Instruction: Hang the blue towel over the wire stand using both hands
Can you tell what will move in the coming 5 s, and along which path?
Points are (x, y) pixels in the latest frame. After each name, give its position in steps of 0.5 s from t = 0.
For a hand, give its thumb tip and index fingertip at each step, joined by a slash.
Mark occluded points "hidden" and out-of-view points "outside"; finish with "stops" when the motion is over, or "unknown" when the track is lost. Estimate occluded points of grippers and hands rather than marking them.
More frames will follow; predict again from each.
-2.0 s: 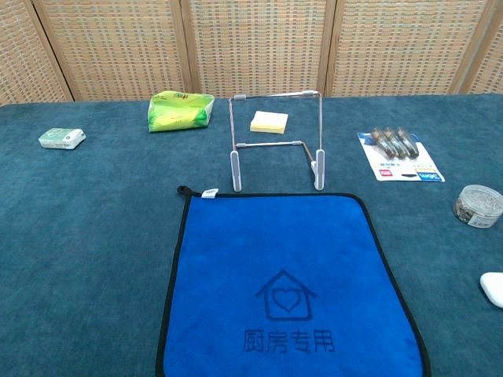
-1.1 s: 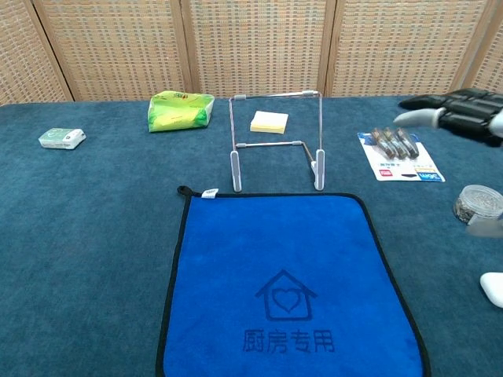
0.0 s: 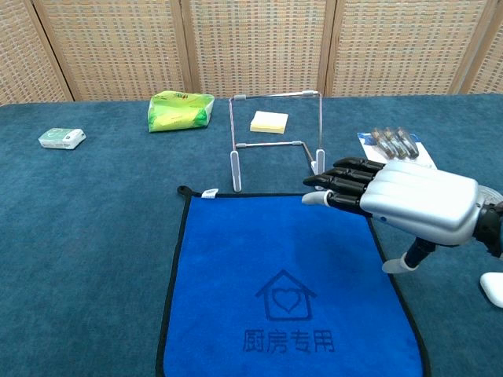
blue towel: (284, 287) (284, 287) (283, 287) (279, 287) (276, 287) stops
left robot hand: outside outside outside outside outside outside (48, 237)/(111, 159) (143, 256)/(207, 199) (160, 271)/(222, 217) (175, 279)/(234, 227) (180, 279)/(235, 229)
right robot hand: (384, 268)/(303, 200) (393, 272)/(313, 210) (377, 268)/(303, 213) (358, 257)/(303, 223) (347, 248)/(320, 238) (347, 242)/(332, 242) (351, 235)/(334, 234) (351, 233)/(333, 232) (353, 230)/(335, 229) (355, 226)/(336, 225) (358, 226)/(339, 225)

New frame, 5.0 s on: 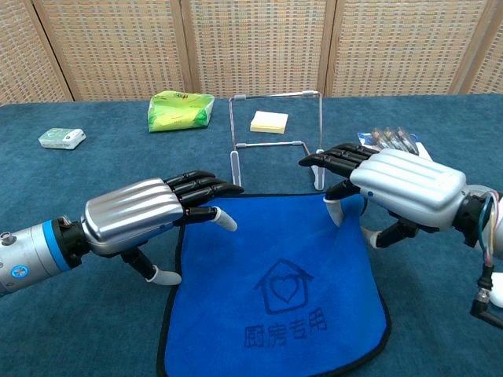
blue towel: (275, 284) (278, 283) (281, 280) (281, 273) (275, 218) (273, 149) (275, 77) (274, 65) (267, 88) (272, 112) (275, 118)
left robot hand: (180, 279)/(235, 229) (194, 266)/(237, 239) (203, 260)/(218, 258) (196, 247)/(207, 245) (190, 178)/(203, 170) (204, 98)/(217, 86) (235, 12)/(245, 0) (219, 12)/(222, 0) (201, 40)/(210, 30) (203, 77)/(211, 67) (205, 88)/(213, 79)
right robot hand: (358, 226)/(339, 225) (359, 225)/(340, 223) (362, 221)/(343, 219) (363, 214)/(343, 211) (354, 154)/(332, 145) (347, 80)/(326, 72) (336, 4)/(321, 0) (339, 2)/(324, 0) (340, 50)/(326, 45) (343, 75)/(327, 69) (347, 85)/(332, 78)

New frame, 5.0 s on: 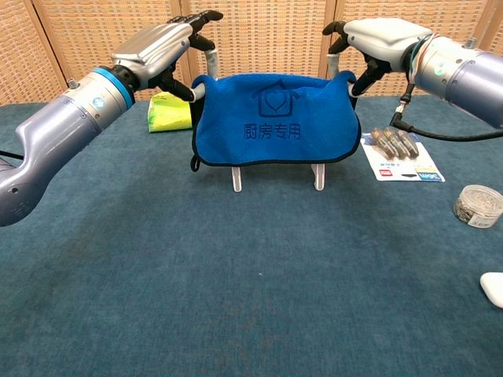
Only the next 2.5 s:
blue towel: (275, 118) (274, 120) (273, 126) stops
left robot hand: (205, 88)/(213, 79) (202, 90)/(210, 82) (200, 95)/(226, 27) (186, 111)/(209, 32) (162, 107)/(183, 20) outside
right robot hand: (347, 85)/(332, 78) (347, 89)/(333, 82) (347, 97)/(315, 50) (355, 113)/(324, 41) (371, 106)/(341, 27) outside

